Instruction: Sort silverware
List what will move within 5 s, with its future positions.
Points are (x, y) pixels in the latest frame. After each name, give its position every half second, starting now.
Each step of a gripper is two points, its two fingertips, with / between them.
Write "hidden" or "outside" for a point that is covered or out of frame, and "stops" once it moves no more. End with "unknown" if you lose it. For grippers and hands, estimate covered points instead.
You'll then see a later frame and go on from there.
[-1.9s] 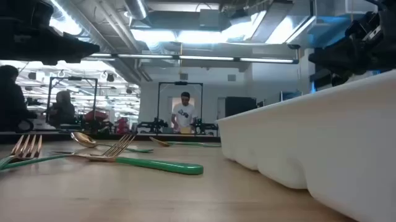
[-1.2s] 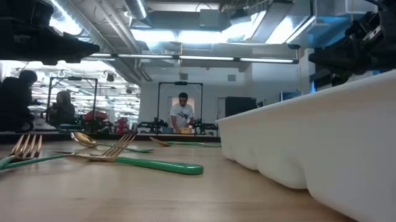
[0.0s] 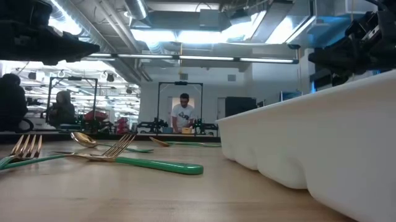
robot's left gripper: (99, 49)/(94, 49) (99, 44)/(94, 40) (99, 42)/(94, 38) (99, 43)/(94, 39) (99, 46)/(94, 42) (99, 51)/(94, 47) stops
robot's right gripper: (309, 57)/(309, 57) (308, 25)/(307, 25) (274, 41)/(274, 41) (269, 113)/(268, 112) (268, 135)/(267, 134) (267, 134)/(265, 134) (268, 135)/(265, 135) (272, 146)/(269, 145) (271, 146)/(271, 146) (269, 141)/(269, 141) (264, 115)/(264, 115)

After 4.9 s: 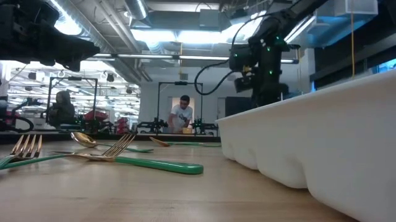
robot's left gripper: (99, 51)/(94, 47) (99, 51)/(94, 47) (99, 51)/(94, 47) (99, 51)/(94, 47) (99, 49)/(94, 44) (97, 34)/(92, 28) (100, 8)/outside (36, 63)/outside (17, 147)/outside (37, 151)/(5, 153) (21, 174)/outside
robot's right gripper: (264, 122)/(263, 122) (272, 91)/(271, 92) (322, 106)/(320, 106) (326, 142)/(324, 141) (321, 144)/(312, 143) (312, 124)/(303, 124) (297, 82)/(289, 85) (290, 61)/(282, 65) (298, 19)/(290, 26) outside outside

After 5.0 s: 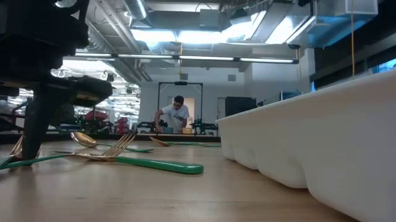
gold fork with green handle: (20, 152) (42, 168) (94, 75) (185, 75) (275, 74) hidden hidden hidden hidden hidden hidden
robot's left gripper: (21, 174)/outside (10, 172)/(5, 173) (62, 91)/(61, 91) (224, 34)/(224, 33) (320, 22)/(320, 20) (323, 79)/(324, 78) (319, 119)/(320, 118) (306, 128)/(313, 124) (261, 45)/(262, 38) (205, 70)/(205, 69) (200, 82)/(200, 81)
robot's right gripper: outside (315, 45)/(308, 50) (313, 84)/(307, 87) (306, 89)/(302, 90) (312, 93)/(306, 92) (319, 69)/(312, 70) (319, 68)/(313, 70) (320, 68)/(314, 70) (303, 74)/(307, 76) (301, 104)/(307, 105) (297, 130)/(304, 130)

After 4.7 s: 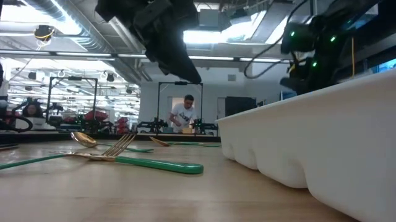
gold spoon with green handle: hidden hidden hidden hidden hidden (308, 81) (322, 65) hidden hidden hidden hidden
robot's left gripper: (199, 82)/(199, 81) (200, 81)/(199, 80) (199, 80)/(199, 79) (199, 80)/(199, 79) (187, 88)/(186, 87) (188, 91)/(188, 90) (189, 89)/(188, 88) (194, 83)/(193, 81) (192, 81)/(191, 79) (179, 90)/(179, 88) (129, 114)/(127, 113)
robot's right gripper: (303, 115)/(309, 115) (300, 138)/(306, 137) (302, 149)/(307, 148) (305, 147)/(305, 147) (302, 131)/(302, 131) (298, 103)/(298, 103) (313, 48)/(312, 49) (374, 52)/(374, 52) outside/(393, 144) outside outside/(374, 75)

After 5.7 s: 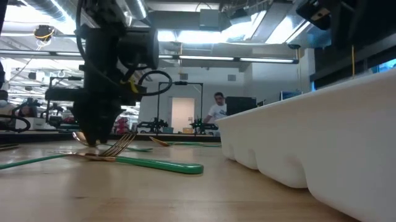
gold spoon with green handle: (106, 144) (111, 143) (114, 144) (115, 144) (115, 137) (189, 68) (288, 37) hidden hidden hidden hidden
robot's left gripper: (104, 144)/(95, 147) (114, 140)/(106, 142) (119, 144)/(112, 147) (110, 151)/(108, 151) (123, 144)/(123, 144) (200, 68)/(200, 68) outside outside outside (377, 62)/(394, 48) (239, 51)/(240, 47)
robot's right gripper: (354, 37)/(339, 43) (350, 38)/(336, 44) (350, 41)/(337, 46) (355, 16)/(342, 23) (330, 3)/(324, 6) (334, 54)/(329, 55) (330, 40)/(326, 42) (342, 21)/(336, 26) (344, 21)/(338, 25) (342, 16)/(336, 22) (296, 27)/(294, 30)

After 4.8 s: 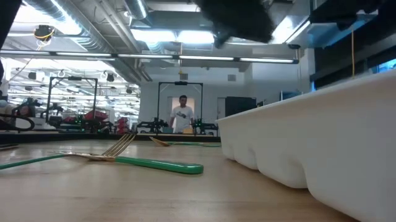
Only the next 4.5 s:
gold spoon with green handle: (181, 143) (181, 143) (181, 143) (181, 143) (181, 143) (191, 138) (226, 98) (290, 72) (346, 54) hidden
robot's left gripper: (269, 38)/(271, 31) (206, 101)/(207, 100) (193, 127)/(193, 127) (181, 141)/(181, 142) (179, 146)/(179, 147) (186, 142)/(186, 142) (224, 102)/(224, 102) (296, 30)/(296, 29) (389, 44)/(390, 43) outside
robot's right gripper: (312, 12)/(310, 16) (297, 35)/(294, 39) (295, 49)/(292, 52) (294, 57)/(291, 60) (294, 57)/(291, 60) (294, 57)/(291, 60) (303, 49)/(299, 52) (300, 40)/(296, 42) (300, 40)/(296, 42) (306, 37)/(301, 40)

